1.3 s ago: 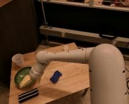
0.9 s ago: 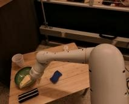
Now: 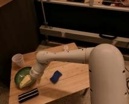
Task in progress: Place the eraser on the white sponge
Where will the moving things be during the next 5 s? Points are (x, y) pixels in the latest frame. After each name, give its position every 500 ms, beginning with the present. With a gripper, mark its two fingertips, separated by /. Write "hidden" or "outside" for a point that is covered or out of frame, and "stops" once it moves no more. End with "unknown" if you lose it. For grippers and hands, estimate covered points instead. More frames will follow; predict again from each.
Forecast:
black eraser with white stripes: (28, 95) (28, 95) (28, 95) (28, 95) (28, 95) (28, 95) (28, 95) (28, 95) (28, 95) (30, 98) (29, 99)
robot's right gripper: (21, 87)/(36, 83) (21, 87)/(36, 83) (21, 87)/(36, 83) (17, 91)/(30, 79) (16, 92)/(28, 79) (7, 102)/(17, 85) outside/(21, 87) outside/(22, 91) outside/(23, 93) outside/(24, 96) (22, 101)/(22, 100)

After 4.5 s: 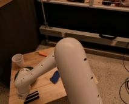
black eraser with white stripes: (30, 98) (29, 99) (31, 98) (40, 91) (50, 83) (56, 77) (55, 76) (54, 75) (55, 76) (56, 76) (57, 76)
robot's right gripper: outside/(24, 96) (22, 101)/(22, 100) (25, 96)/(25, 95) (36, 89)/(37, 89) (44, 79)/(45, 78) (53, 72)/(54, 72) (52, 71)/(53, 71) (50, 71)/(51, 71) (50, 72)/(51, 72) (50, 75)/(54, 71) (48, 76)/(56, 68)

